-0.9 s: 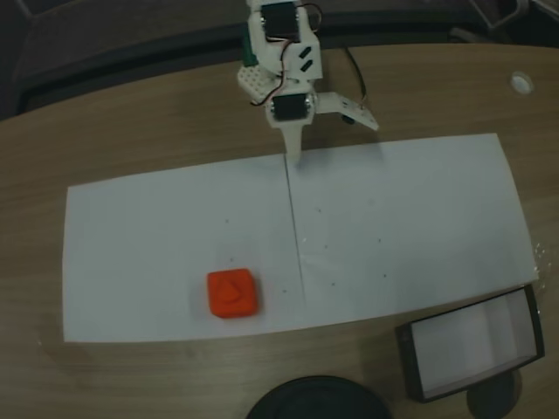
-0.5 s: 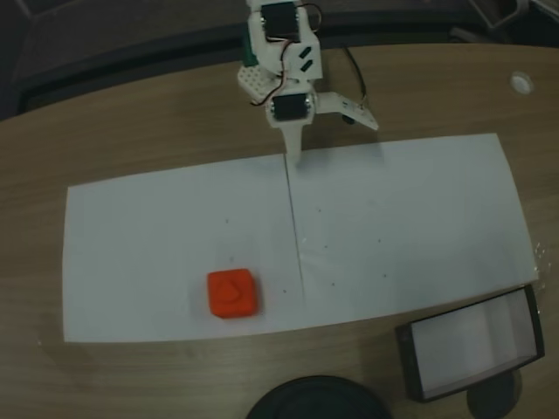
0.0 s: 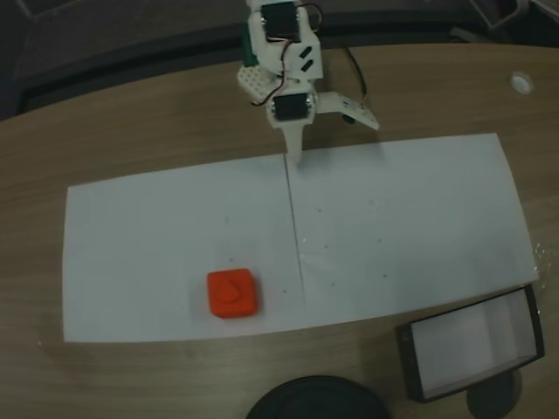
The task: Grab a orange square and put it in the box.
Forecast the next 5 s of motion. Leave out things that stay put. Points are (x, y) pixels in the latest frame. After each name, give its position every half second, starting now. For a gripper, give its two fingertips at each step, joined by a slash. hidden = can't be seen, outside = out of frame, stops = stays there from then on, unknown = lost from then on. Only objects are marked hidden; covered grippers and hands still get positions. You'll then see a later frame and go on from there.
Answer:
orange cube: (232, 293) (232, 293) (232, 293) (233, 293) (237, 291) (303, 281) (445, 246) (511, 260) (508, 296) (498, 306) (498, 331)
gripper: (299, 175)/(299, 175) (293, 149)/(293, 154) (258, 205)/(265, 191) (256, 285)/(262, 245) (236, 310)/(246, 272) (279, 311)/(280, 287) (517, 204)/(492, 197) (554, 245)/(534, 242) (540, 285)/(523, 279) (530, 299)/(513, 291) (516, 307)/(491, 289)

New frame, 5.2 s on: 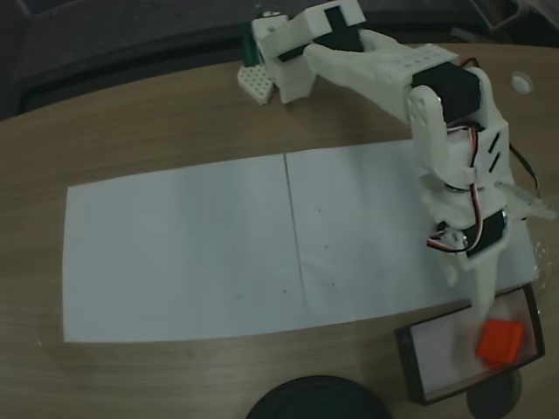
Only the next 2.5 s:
orange cube: (500, 342) (491, 334) (483, 331) stops
gripper: (492, 311)/(475, 296) (221, 58)/(221, 59) outside outside (312, 77)/(312, 78) (290, 182)/(290, 182)

